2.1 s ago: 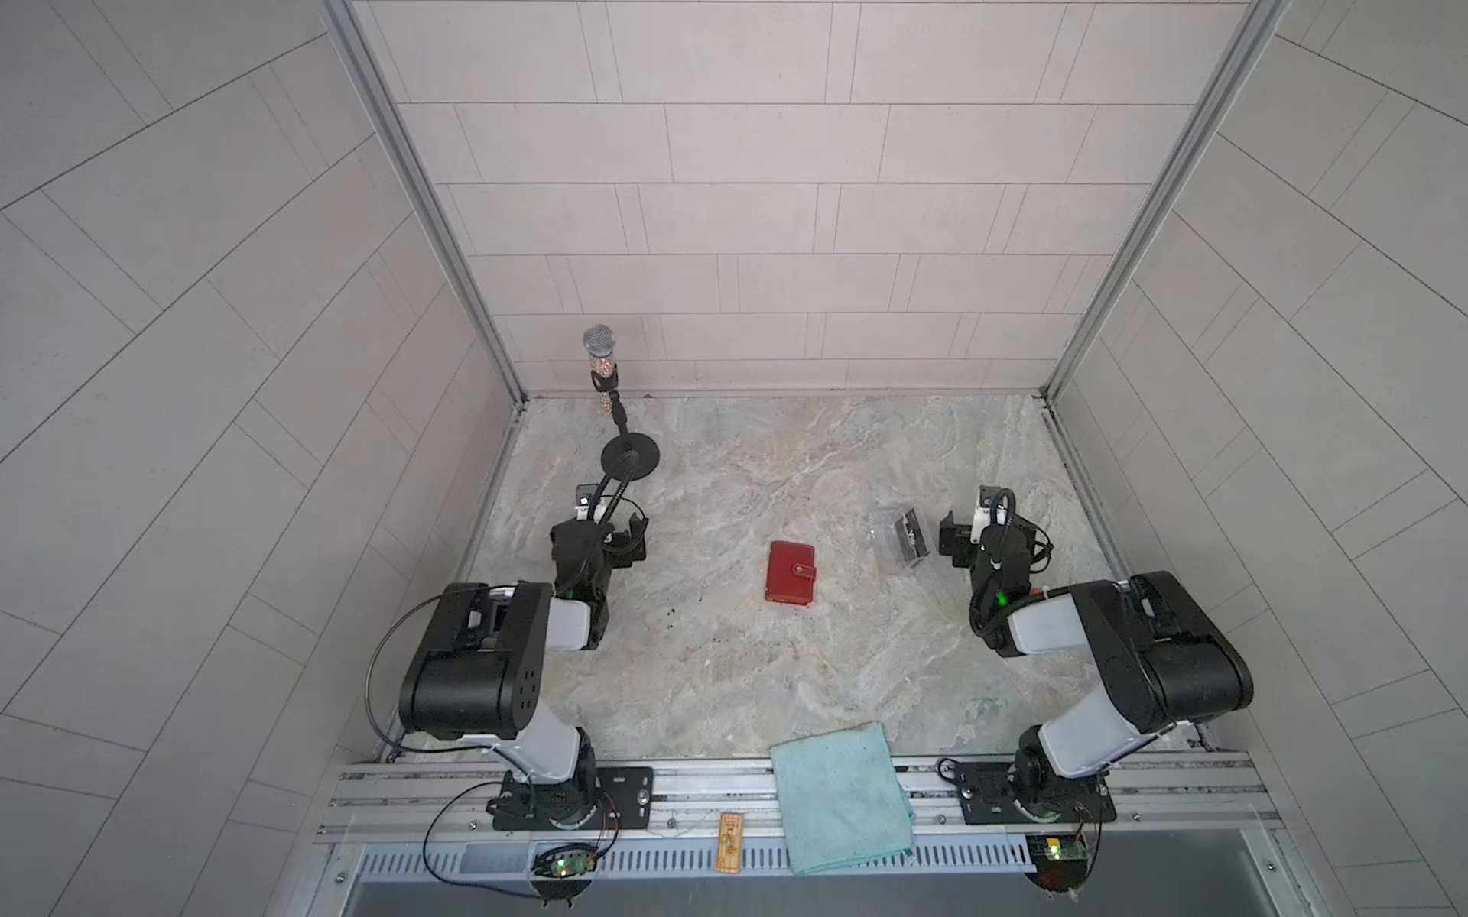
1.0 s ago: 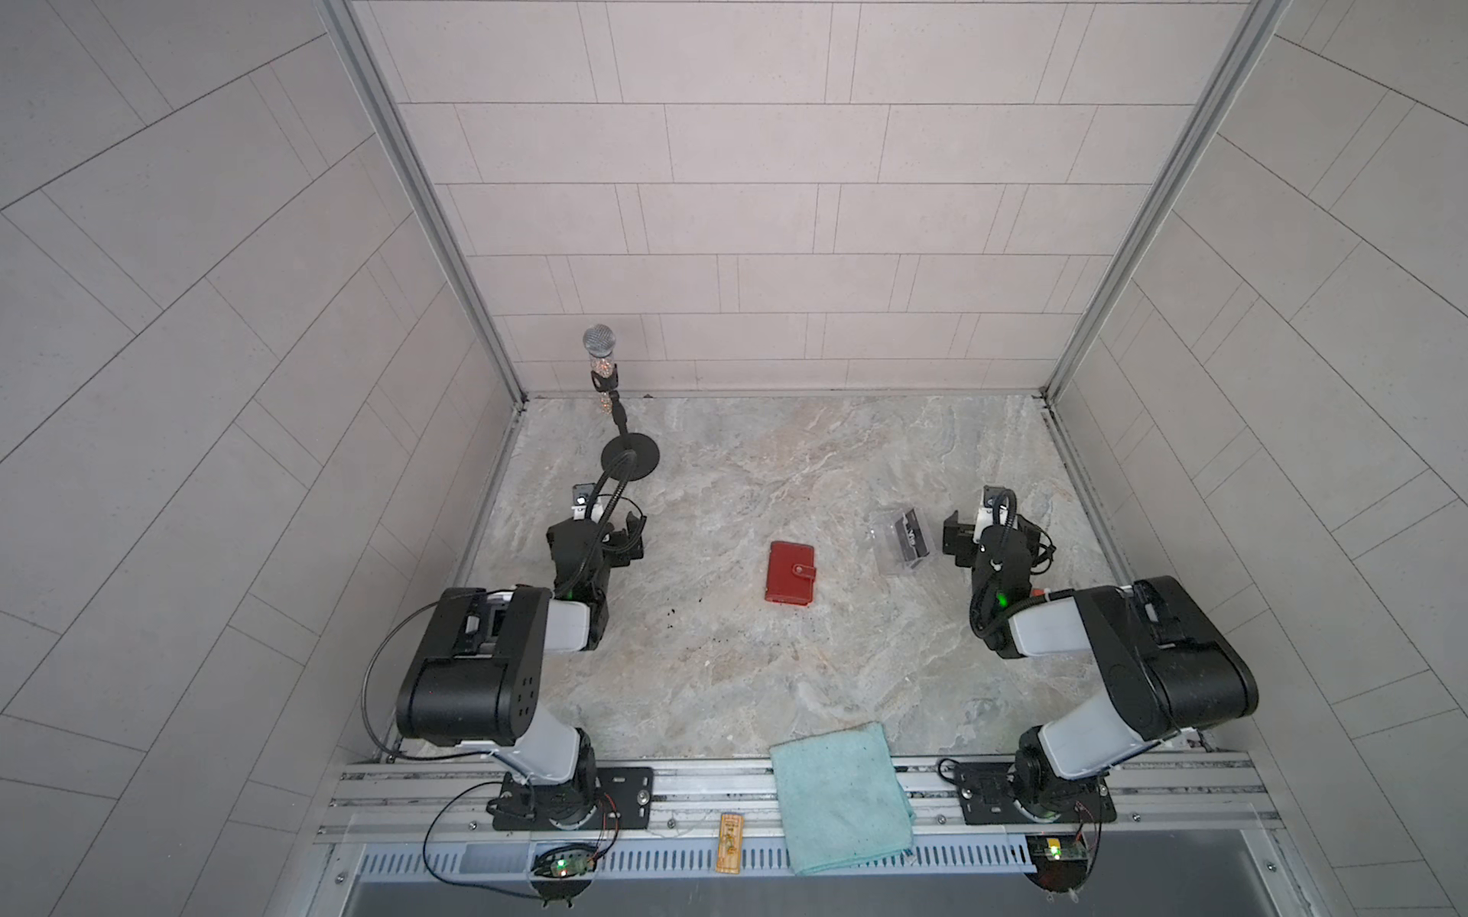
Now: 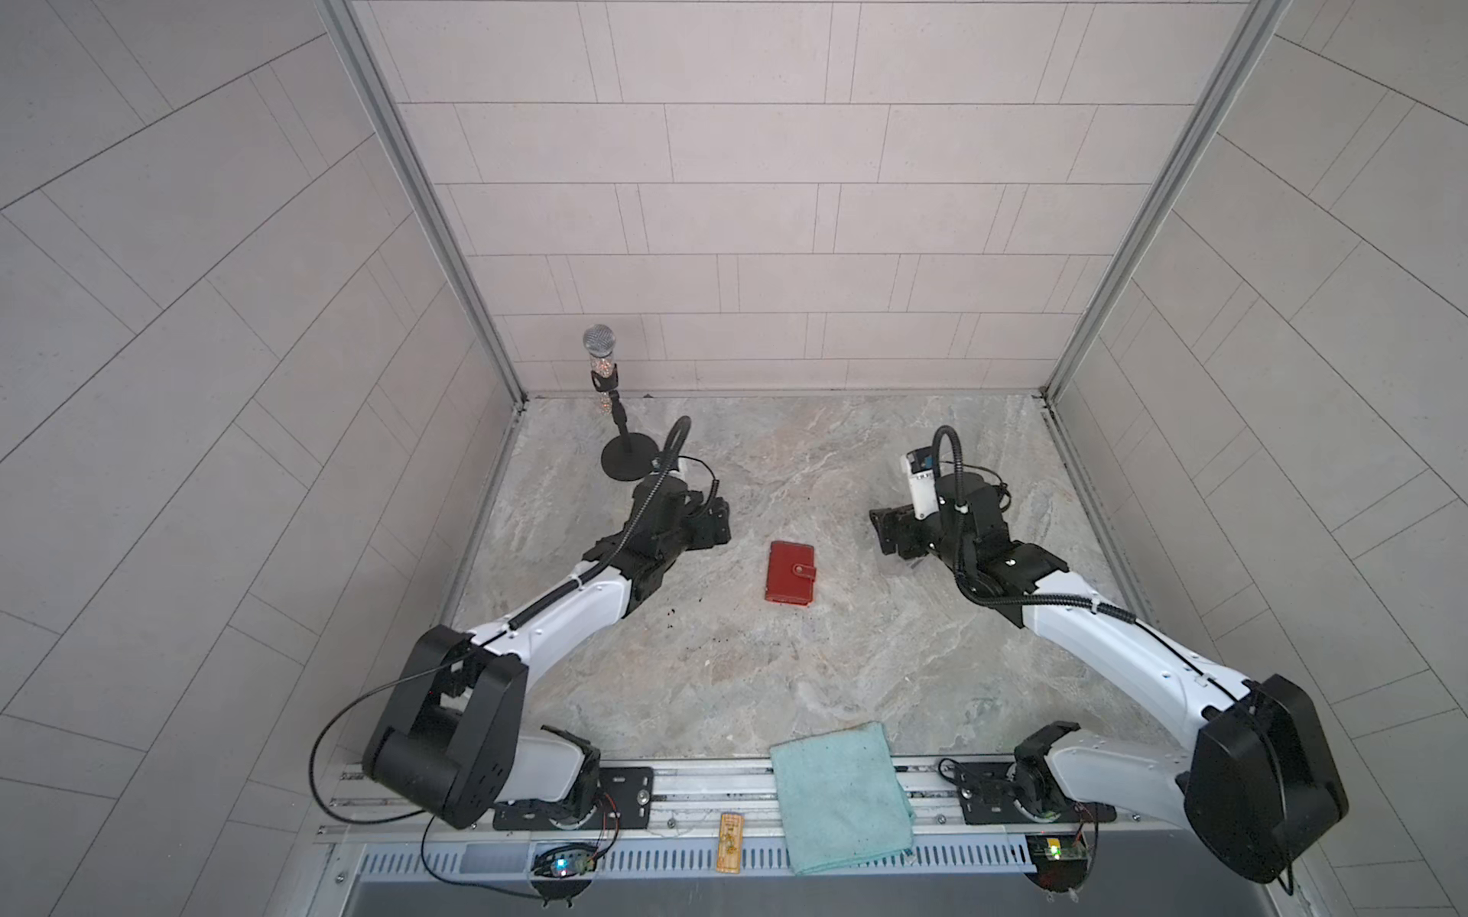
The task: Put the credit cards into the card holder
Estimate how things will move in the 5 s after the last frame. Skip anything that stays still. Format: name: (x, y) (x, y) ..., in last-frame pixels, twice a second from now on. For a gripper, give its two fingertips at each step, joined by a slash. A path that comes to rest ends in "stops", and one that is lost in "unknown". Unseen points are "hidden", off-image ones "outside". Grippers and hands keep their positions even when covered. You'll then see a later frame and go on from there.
left gripper: (727, 527)/(725, 516) (744, 542)/(743, 528) (761, 556)/(761, 540) (778, 571)/(780, 552) (779, 570)/(780, 555) (780, 569)/(780, 557) (782, 567)/(782, 557) (780, 570)/(780, 563) (784, 567)/(784, 560) (789, 561)/(789, 556) (794, 557)/(793, 552)
right gripper: (878, 539)/(874, 516) (853, 553)/(849, 533) (828, 568)/(825, 549) (803, 582)/(801, 566) (798, 583)/(795, 567) (792, 584)/(790, 568) (795, 585)/(793, 570) (820, 582)/(818, 571) (817, 572)/(815, 561) (812, 558)/(809, 549) (807, 547)/(804, 539)

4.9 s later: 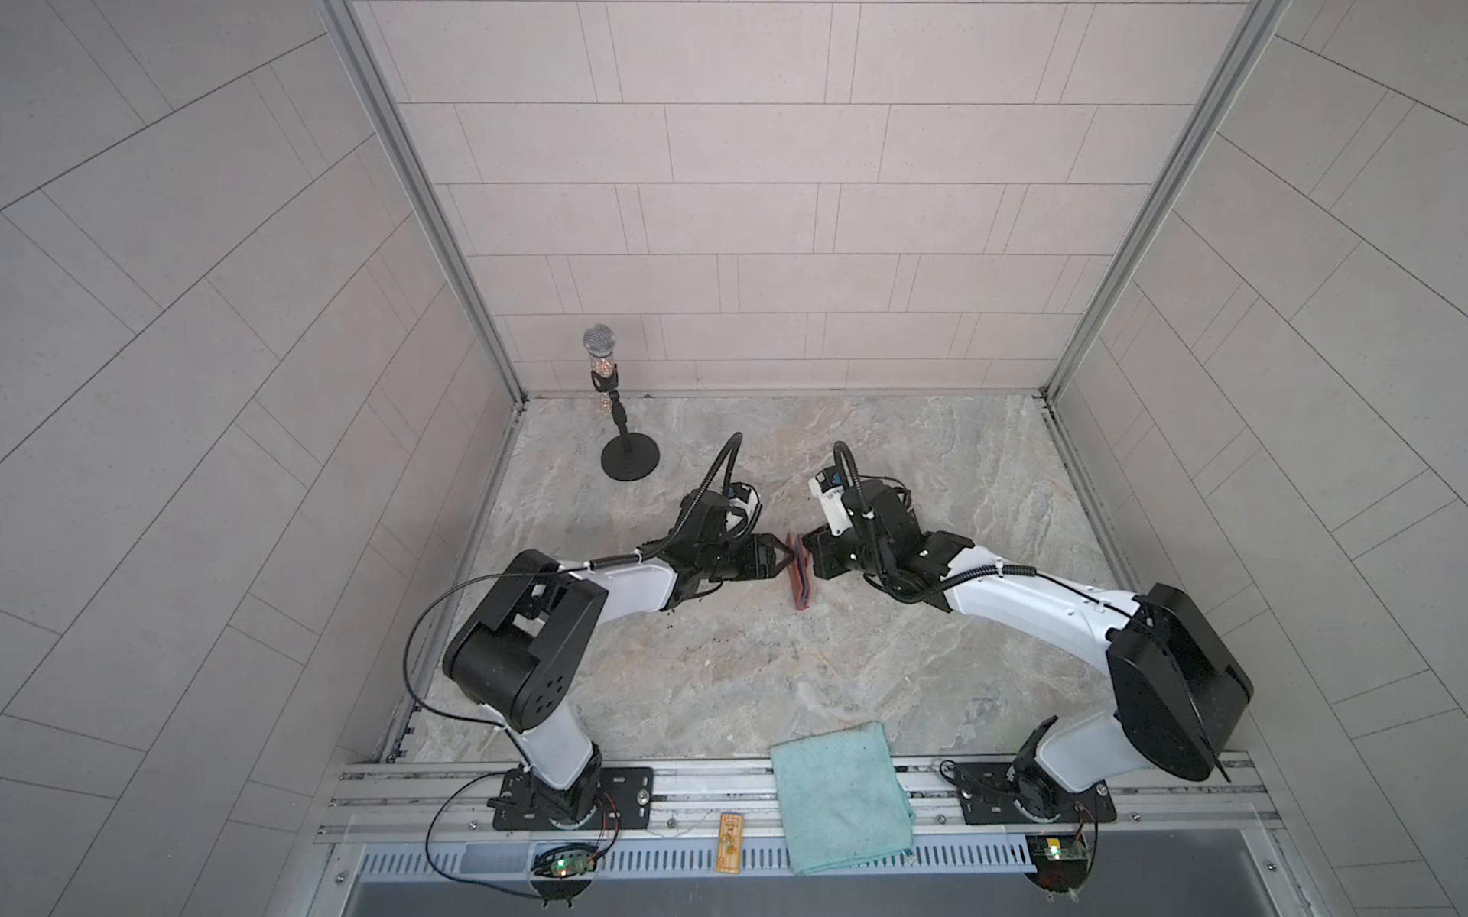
left gripper: (794, 557)/(794, 552) (785, 560)/(784, 555) (767, 565)/(767, 561) (759, 571)/(759, 564) (759, 571)/(759, 564) (758, 572)/(758, 565) (753, 576)/(753, 569) (756, 580)/(757, 572) (772, 577)/(775, 568) (789, 589)/(791, 582) (794, 587)/(796, 580)
right gripper: (807, 548)/(805, 539) (812, 555)/(808, 547) (821, 574)/(819, 565) (833, 582)/(830, 573) (834, 578)/(830, 567) (824, 579)/(821, 569) stops

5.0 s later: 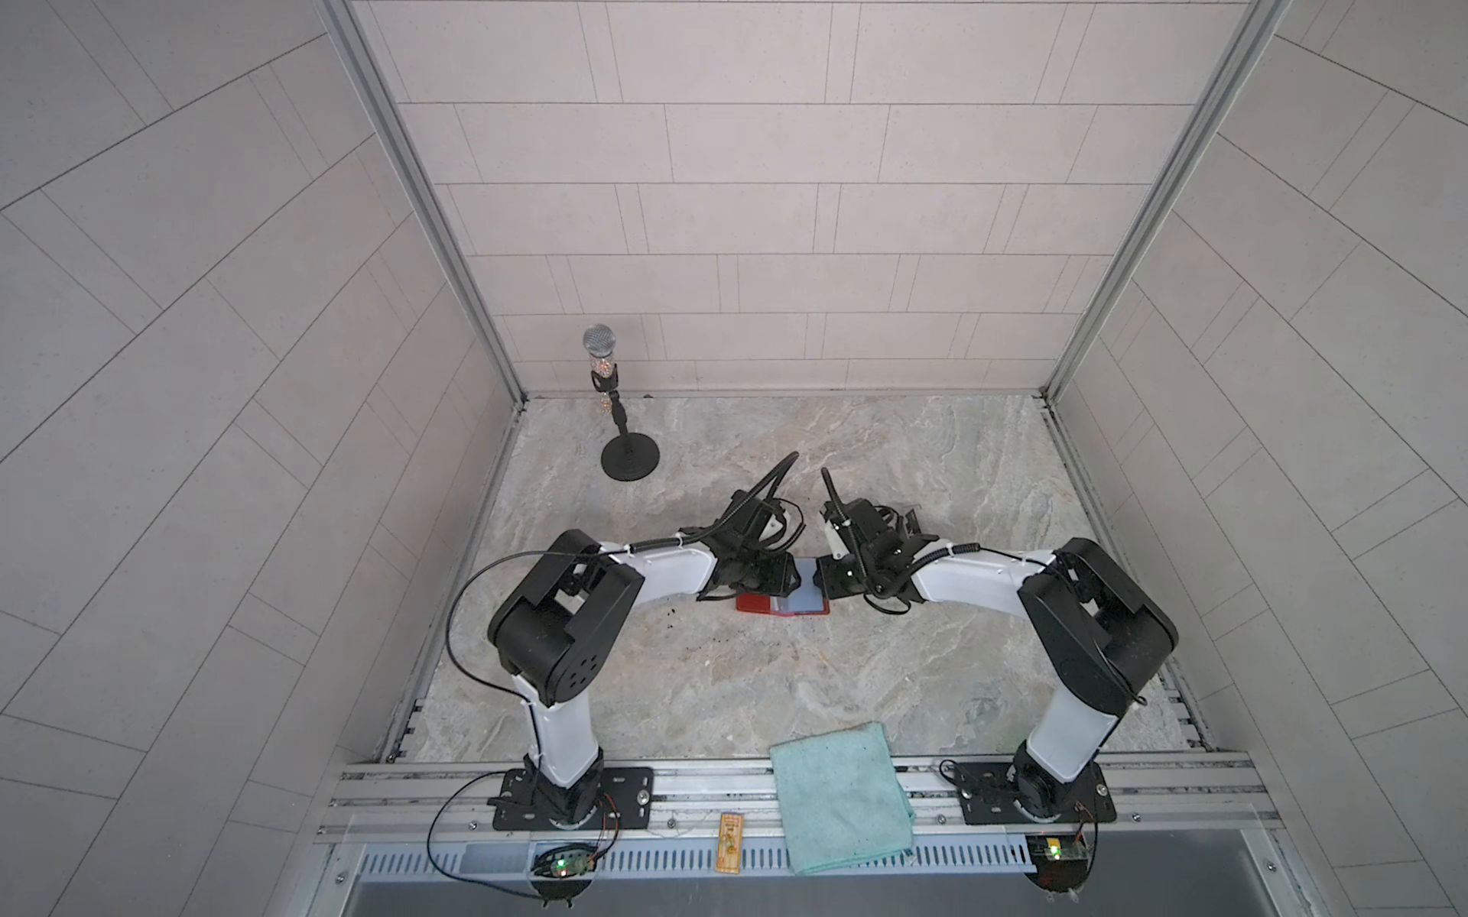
left gripper: (794, 587)/(796, 580) (798, 585)/(801, 578) (791, 586)/(793, 580) (785, 587)/(788, 580) (784, 587)/(786, 580) (782, 587)/(784, 580) (782, 587)/(784, 580) (782, 587)/(784, 580) (776, 584)/(778, 575) (758, 578)/(760, 569) (755, 578)/(757, 571)
right gripper: (819, 585)/(817, 575) (817, 585)/(814, 575) (813, 585)/(811, 575) (823, 586)/(821, 577) (822, 585)/(820, 576) (814, 580)/(812, 571) (813, 583)/(811, 574) (812, 586)/(810, 577) (807, 587)/(805, 578) (781, 584)/(778, 576) (768, 585)/(766, 578)

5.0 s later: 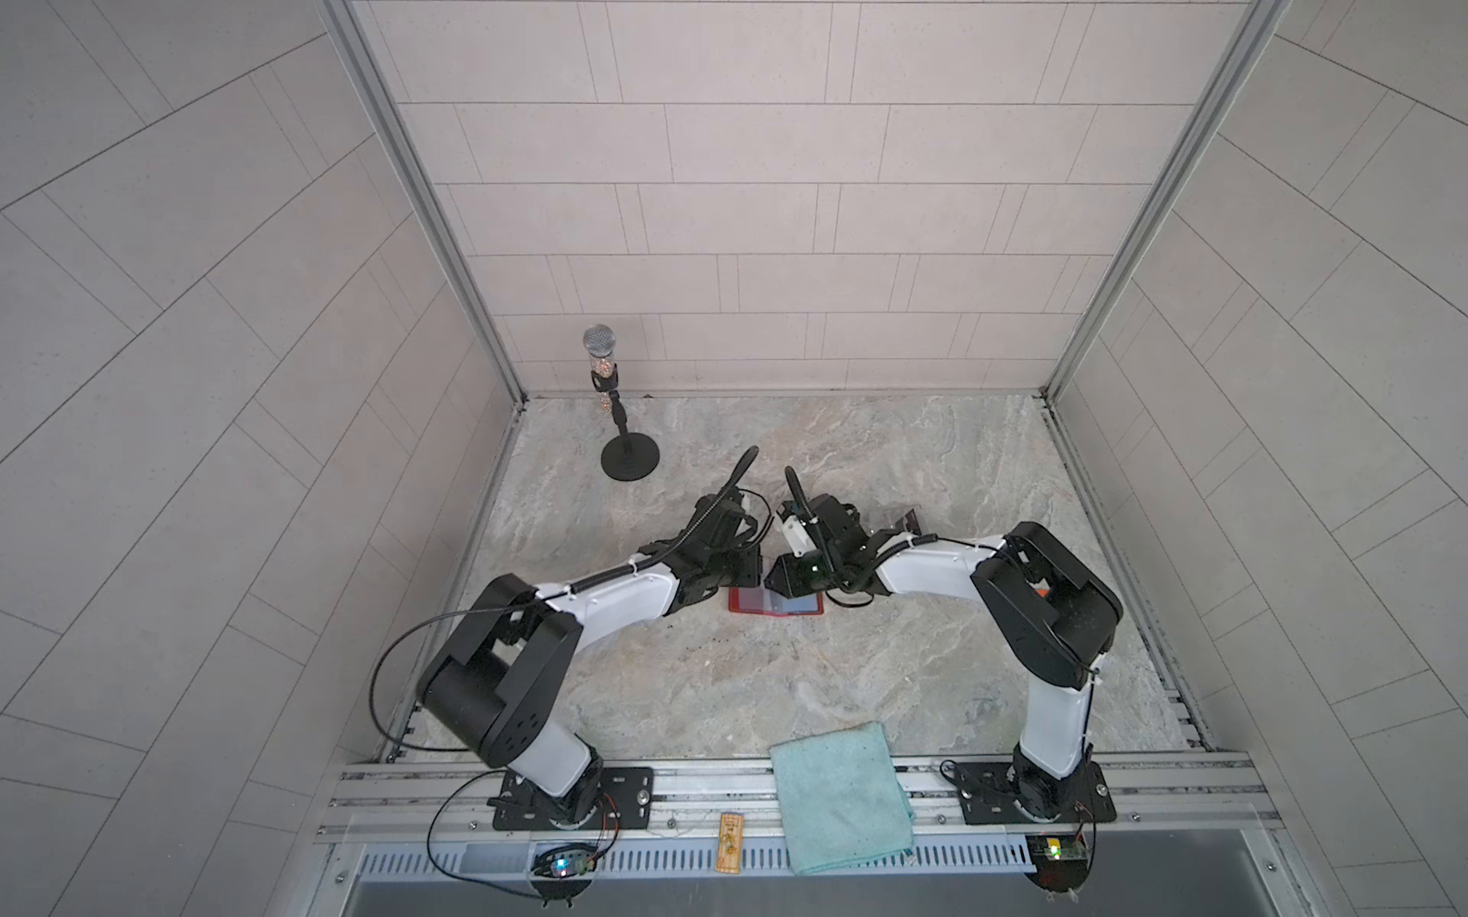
left gripper: (755, 578)/(757, 571) (755, 580)/(757, 573) (757, 580)/(759, 573) (782, 543)/(787, 534) (822, 535)/(825, 526) (862, 526)/(863, 517) (885, 530)/(885, 521) (890, 536)/(888, 529) stops
right gripper: (768, 585)/(766, 578) (768, 585)/(766, 578) (789, 580)/(787, 571) (823, 548)/(821, 539) (863, 538)/(861, 528) (902, 529)/(901, 518) stops

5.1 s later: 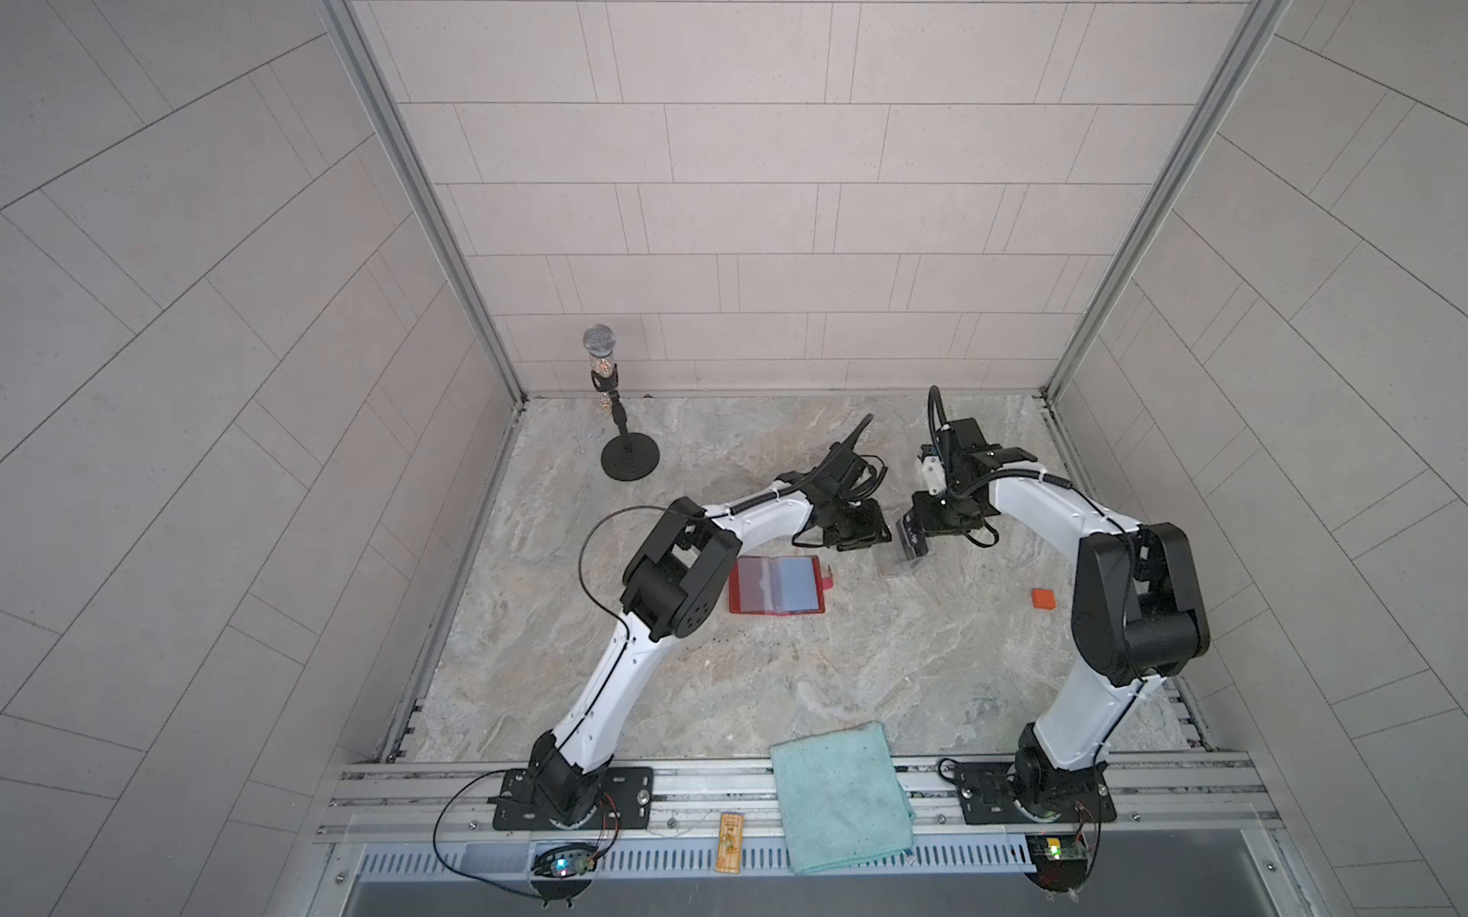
black credit card: (913, 534) (914, 533) (915, 532) (915, 532) (916, 531) (917, 527) (906, 512) (850, 530) (799, 559) (790, 569) (786, 574)
left gripper: (890, 539)/(890, 532) (890, 539)/(890, 532) (890, 539)/(890, 532) (890, 539)/(890, 532) (891, 538)/(891, 531) (897, 536)/(895, 530) (857, 504)/(857, 495) (757, 529)/(758, 520) (732, 566)/(734, 558) (731, 578)/(733, 571) (728, 587)/(730, 580)
right gripper: (913, 527)/(911, 520) (914, 527)/(911, 520) (915, 525)/(913, 518) (916, 525)/(913, 518) (918, 522)/(916, 515) (922, 518)/(920, 511) (911, 505)/(909, 498) (855, 523)/(852, 516) (803, 554)/(801, 547) (795, 563)/(793, 556) (793, 567)/(790, 560)

